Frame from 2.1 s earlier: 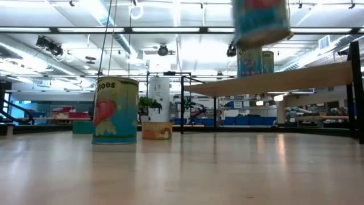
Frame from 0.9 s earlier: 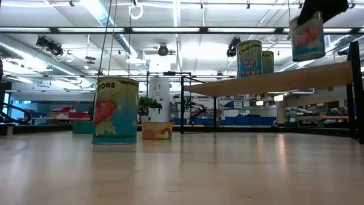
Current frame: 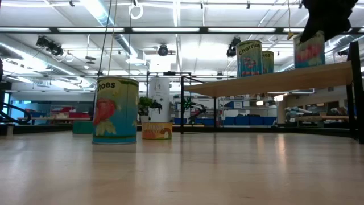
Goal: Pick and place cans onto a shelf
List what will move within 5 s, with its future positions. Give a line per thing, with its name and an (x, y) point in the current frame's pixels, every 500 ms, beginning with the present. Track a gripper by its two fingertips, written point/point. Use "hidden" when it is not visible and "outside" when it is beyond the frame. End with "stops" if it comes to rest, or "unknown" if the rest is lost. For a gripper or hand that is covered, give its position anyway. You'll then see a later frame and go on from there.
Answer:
tomato can: (309, 52) (304, 55) (311, 56) (321, 53) (326, 53) stops
robot's right gripper: (301, 43)/(310, 50) (296, 47)/(305, 53) (302, 49)/(310, 54) (312, 42)/(316, 50) (320, 45)/(324, 52) (320, 45)/(325, 52) (321, 45)/(325, 52) (319, 44)/(322, 51) (323, 46)/(328, 53) (318, 43)/(323, 52) (290, 14)/(295, 26)

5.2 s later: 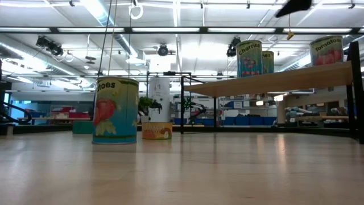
tomato can: (115, 110) (115, 110) (115, 110) (115, 110) (115, 110) (120, 110) (154, 110) (192, 110) (194, 110) stops
robot's left gripper: outside outside outside (67, 36)/(57, 32) (62, 93)/(52, 94) (100, 105)/(86, 107) (145, 109)/(136, 110) (180, 101)/(177, 101) (142, 92)/(132, 90) (130, 89)/(123, 87) (129, 91)/(123, 90)
robot's right gripper: (273, 1)/(275, 18) outside outside outside outside outside outside outside (203, 5)/(196, 34) (188, 58)/(189, 73) (187, 62)/(186, 81)

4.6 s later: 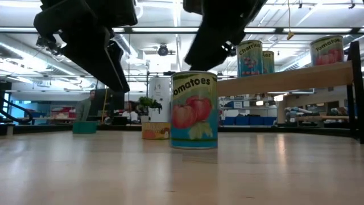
tomato can: (194, 110) (196, 109) (198, 107) (200, 106) (270, 26) (310, 9) (320, 30) (328, 42) stops
robot's left gripper: (128, 91)/(121, 90) (130, 90)/(124, 90) (129, 91)/(124, 90) (129, 91)/(124, 90) (131, 89)/(129, 89) (136, 87)/(137, 87) (139, 86)/(141, 85) (140, 86)/(142, 85) (140, 85)/(142, 85) (140, 88)/(142, 87) (149, 94)/(157, 91)
robot's right gripper: (187, 63)/(188, 78) (189, 68)/(187, 86) (188, 78)/(187, 94) (194, 74)/(193, 90) outside/(252, 19) outside/(300, 4) (313, 12)/(314, 25) (323, 27)/(323, 38) (321, 29)/(320, 40) outside/(284, 9) outside

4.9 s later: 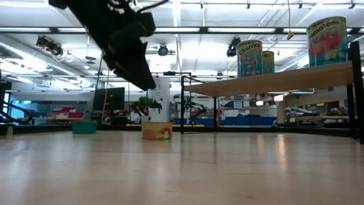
short orange can: (157, 130) (157, 130) (157, 130) (157, 130) (157, 131) (154, 123) (175, 73) (198, 54) (205, 65) (205, 72) (205, 73)
robot's left gripper: (147, 90)/(154, 88) (152, 103)/(162, 100) (162, 107)/(167, 106) (169, 119)/(172, 121) (162, 121)/(164, 124) (159, 133)/(159, 137) (184, 64)/(181, 63) (201, 56)/(196, 57) (212, 67)/(208, 71) (210, 73)/(207, 77) (209, 74)/(206, 78)
robot's right gripper: outside outside outside outside outside outside outside outside/(249, 1) outside/(241, 8) outside/(236, 4) outside/(237, 4)

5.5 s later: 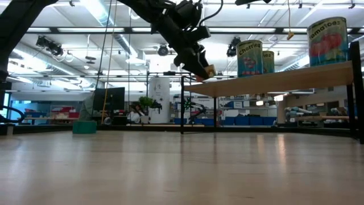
short orange can: (205, 73) (204, 75) (205, 78) stops
short green can: (84, 127) (84, 127) (84, 127) (84, 127) (84, 127) (85, 127) (86, 127) (87, 127) (108, 128) (128, 129) (152, 130)
robot's left gripper: (210, 73)/(207, 77) (210, 74)/(206, 78) (210, 72)/(207, 77) (198, 63)/(197, 66) (137, 59)/(139, 54) (90, 86)/(98, 92) (83, 114)/(95, 120) (91, 125)/(105, 127) (130, 120)/(133, 111) (110, 111)/(109, 117) (137, 118)/(143, 119)
robot's right gripper: outside/(237, 5) outside/(237, 5) outside/(237, 4) outside/(237, 5) outside/(236, 4) (265, 4)/(251, 23) outside/(247, 13) outside/(243, 5) outside/(235, 4) outside/(221, 15) (205, 10)/(200, 27)

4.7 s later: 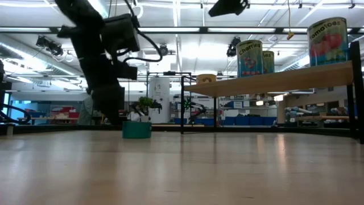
short green can: (136, 130) (163, 130) (168, 130) (168, 130) (169, 129) (169, 119) (177, 116) (194, 123) (211, 130) (222, 136) (221, 139)
robot's left gripper: (114, 117)/(118, 125) (148, 112)/(150, 112) (119, 98)/(119, 101) (105, 102)/(109, 104) (109, 100)/(113, 101) (109, 99)/(114, 100) (109, 99)/(115, 100) (113, 96)/(118, 96) stops
robot's right gripper: outside/(210, 16) (196, 27)/(193, 41) (167, 48)/(165, 60) (151, 87)/(150, 90) (165, 127)/(166, 128) (166, 131)/(168, 131) (190, 90)/(173, 95) (240, 121)/(192, 113) (231, 140)/(164, 111) (253, 152)/(185, 129) (265, 102)/(202, 96)

